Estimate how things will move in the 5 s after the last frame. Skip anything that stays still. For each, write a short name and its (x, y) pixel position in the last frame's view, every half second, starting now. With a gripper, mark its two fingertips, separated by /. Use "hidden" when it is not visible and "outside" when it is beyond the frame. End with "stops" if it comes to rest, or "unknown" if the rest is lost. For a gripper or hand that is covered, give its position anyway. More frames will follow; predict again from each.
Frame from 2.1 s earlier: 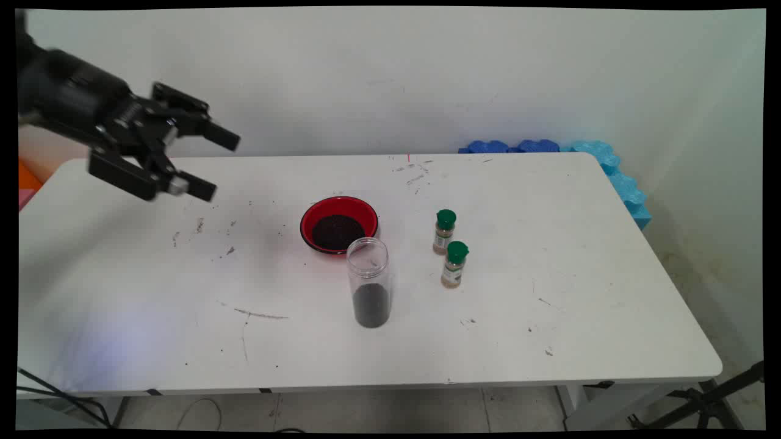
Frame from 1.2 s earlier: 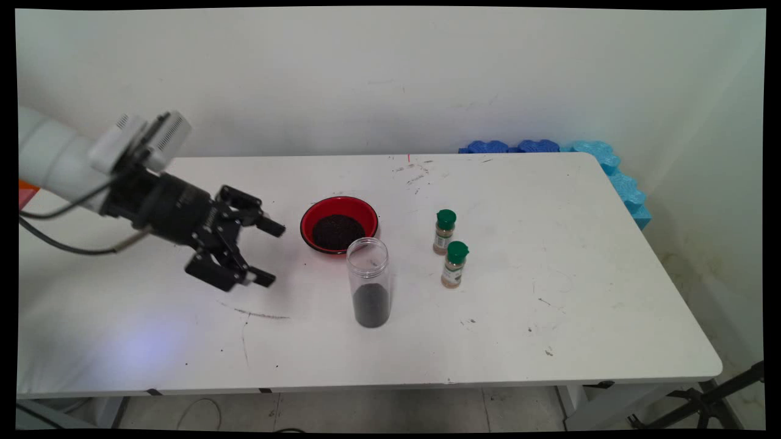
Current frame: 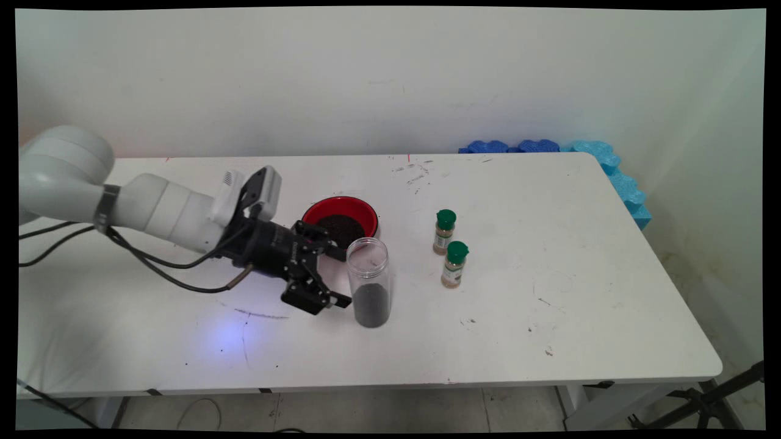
clear jar of dark grains: (370, 283) (370, 283) (369, 281) (363, 264) (354, 245) (340, 213) (332, 193) (331, 187) (334, 185) (336, 183) (339, 190)
black robot gripper: (350, 302)/(348, 256) (362, 300)/(360, 259) (372, 297)/(370, 259) (366, 280)/(365, 244) (357, 261)/(357, 226) (343, 228)/(344, 198) (337, 204)/(336, 179) (338, 192)/(335, 174) (343, 184)/(339, 173) (347, 177)/(342, 172) (350, 179)/(332, 190)

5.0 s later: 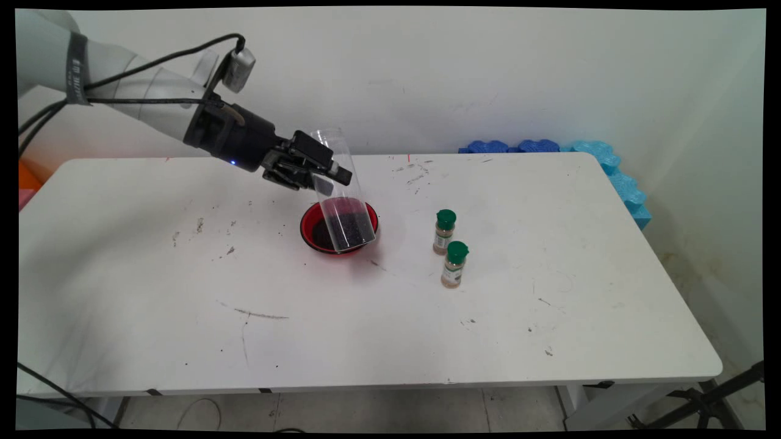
clear jar of dark grains: (339, 190) (343, 198) (351, 207) (358, 210) (365, 207) (370, 200) (375, 192) (378, 183) (380, 174) (381, 168) (382, 163)
black robot gripper: (350, 179)/(332, 190) (353, 180)/(331, 201) (360, 183)/(335, 211) (365, 184)/(341, 216) (368, 181)/(348, 216) (371, 175)/(355, 214) (373, 169)/(361, 209) (375, 160)/(366, 201) (376, 152)/(369, 194) (376, 146)/(372, 189) (376, 142)/(374, 184)

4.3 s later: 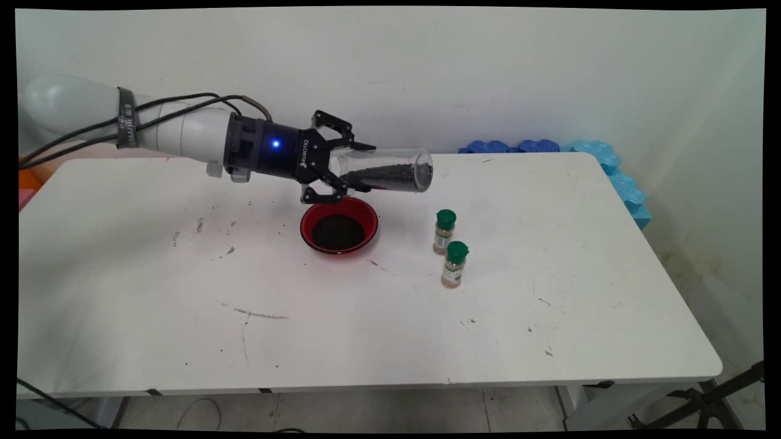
clear jar of dark grains: (381, 169) (382, 165) (383, 160) (384, 156) (384, 156) (382, 161) (379, 170) (373, 179) (367, 184) (362, 187) (359, 188)
black robot gripper: (376, 148)/(371, 190) (376, 143)/(373, 186) (377, 139)/(375, 181) (377, 135)/(377, 177) (377, 136)/(377, 178) (377, 140)/(374, 181) (376, 146)/(368, 186) (374, 150)/(361, 190) (371, 156)/(353, 187) (369, 168)/(353, 185) (368, 182)/(356, 184)

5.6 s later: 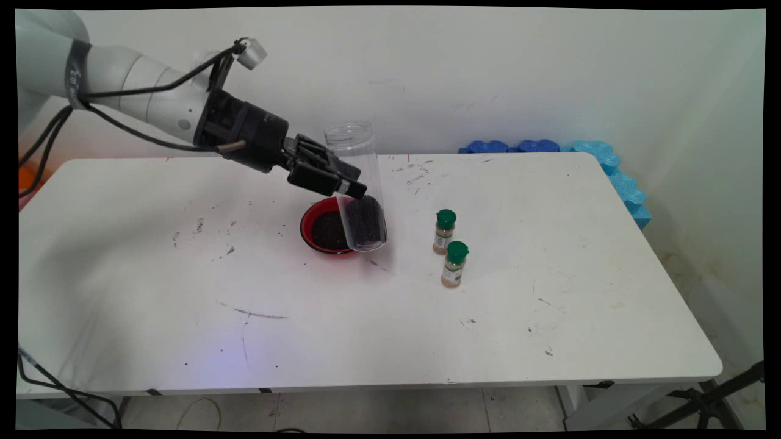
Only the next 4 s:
clear jar of dark grains: (356, 187) (356, 184) (357, 178) (360, 178) (365, 193) (364, 223) (365, 248) (367, 263) (367, 273)
black robot gripper: (365, 193)/(360, 174) (362, 197)/(363, 169) (362, 196)/(365, 162) (366, 197)/(368, 163) (372, 208)/(370, 178) (372, 239)/(369, 207) (371, 263)/(368, 230) (370, 277)/(367, 244) (369, 287)/(367, 252)

